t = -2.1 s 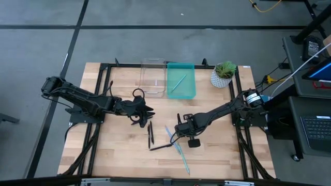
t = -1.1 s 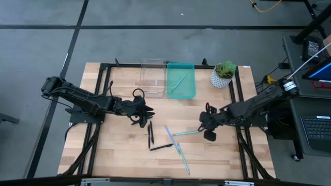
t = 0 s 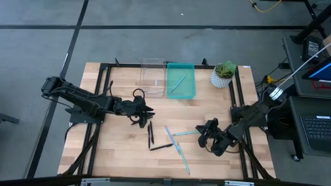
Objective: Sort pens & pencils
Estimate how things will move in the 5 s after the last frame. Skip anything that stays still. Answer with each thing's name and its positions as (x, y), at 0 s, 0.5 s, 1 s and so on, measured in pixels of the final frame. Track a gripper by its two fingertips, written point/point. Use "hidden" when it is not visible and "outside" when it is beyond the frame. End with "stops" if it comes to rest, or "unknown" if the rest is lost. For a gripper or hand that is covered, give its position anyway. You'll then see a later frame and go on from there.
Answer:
robot's left gripper: (154, 111)/(155, 114) (159, 118)/(159, 122) (161, 119)/(161, 123) (161, 119)/(161, 123) (162, 121)/(162, 125) (174, 131)/(174, 135) (174, 126)/(175, 131) stops
robot's right gripper: (196, 128)/(197, 127) (197, 129)/(197, 129) (197, 129)/(197, 129) (197, 127)/(197, 127) (198, 126)/(198, 126) (197, 126)/(197, 126) (197, 125)/(197, 125) (198, 124)/(198, 124) (202, 124)/(203, 124) (200, 125)/(200, 125) (198, 125)/(198, 125)

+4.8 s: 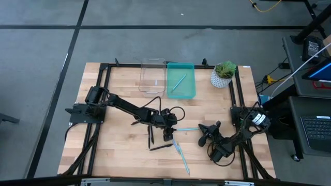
robot's left gripper: (176, 125)/(177, 130) (176, 125)/(177, 130) (178, 125)/(179, 130) (191, 121)/(190, 127) (187, 123)/(187, 130) (181, 121)/(182, 128) (177, 127)/(178, 133) (176, 128)/(177, 134) (177, 130)/(178, 133) (178, 131)/(178, 132) (178, 129)/(178, 129)
robot's right gripper: (199, 125)/(199, 125) (198, 125)/(198, 125) (198, 125)/(198, 125) (198, 126)/(198, 126) (198, 126)/(198, 126) (198, 125)/(198, 125) (198, 125)/(198, 125) (198, 125)/(198, 125) (198, 125)/(198, 125) (197, 127)/(198, 126) (202, 120)/(203, 119)

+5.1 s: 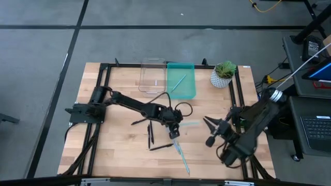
teal pencil: (187, 124) hidden hidden hidden (186, 86) stops
robot's left gripper: (179, 126)/(179, 126) (178, 88)/(178, 88) (177, 79)/(177, 79) (179, 83)/(180, 83) (180, 81)/(182, 82) (175, 77)/(176, 79) (156, 78)/(158, 81) (146, 78)/(147, 81) (132, 91)/(133, 93) (147, 107)/(147, 109) (150, 111)/(150, 117)
robot's right gripper: (204, 119)/(205, 117) (209, 114)/(210, 112) (207, 109)/(209, 107) (207, 109)/(209, 107) (207, 110)/(209, 108) (207, 109)/(209, 108) (203, 107)/(208, 100) (207, 104)/(209, 95) (216, 107)/(218, 100) (201, 126)/(201, 119) (188, 132)/(188, 125)

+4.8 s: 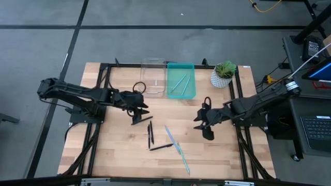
teal pencil: (184, 159) (184, 159) (184, 159) (184, 159) (184, 159) (184, 159) hidden hidden (192, 154) (195, 147) (198, 142)
robot's left gripper: (149, 108)/(149, 113) (150, 114)/(150, 120) stops
robot's right gripper: (194, 129)/(194, 122) (185, 143)/(185, 136) (183, 161)/(182, 154) (181, 163)/(180, 156) (180, 158)/(181, 151) (181, 156)/(182, 150) (180, 155)/(182, 147) (183, 151)/(185, 143) (185, 148)/(186, 140) (188, 143)/(187, 135) (188, 138)/(186, 130)

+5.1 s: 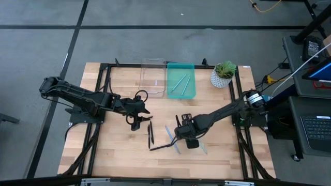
teal pencil: (199, 141) (207, 136) (209, 134) (209, 134) (207, 135) (206, 135) (202, 138) (201, 141) stops
robot's right gripper: (186, 137)/(184, 129) (207, 137)/(211, 129) (211, 144)/(216, 138) (209, 139)/(214, 134) (206, 136)/(209, 131) (204, 138)/(206, 132) (200, 142)/(200, 138) (200, 145)/(198, 141) (199, 144)/(197, 141) (206, 141)/(206, 136) (216, 141)/(217, 137)

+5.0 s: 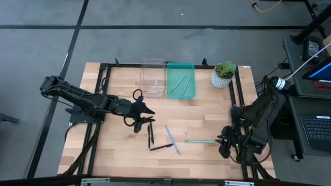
robot's left gripper: (155, 114)/(155, 120) (162, 120)/(161, 126) (177, 128)/(176, 135) (180, 132)/(179, 139) (180, 133)/(178, 140) (180, 133)/(178, 140) (180, 133)/(178, 140) (180, 133)/(178, 140) (176, 126)/(176, 133) stops
robot's right gripper: (216, 141)/(217, 137) (214, 135)/(215, 135) (215, 138)/(215, 138) (214, 136)/(215, 136) (214, 142)/(214, 142) (214, 142)/(214, 142) (212, 138)/(212, 138) (212, 153)/(212, 153) (206, 151)/(206, 151) (206, 145)/(207, 145) (203, 138)/(203, 138)

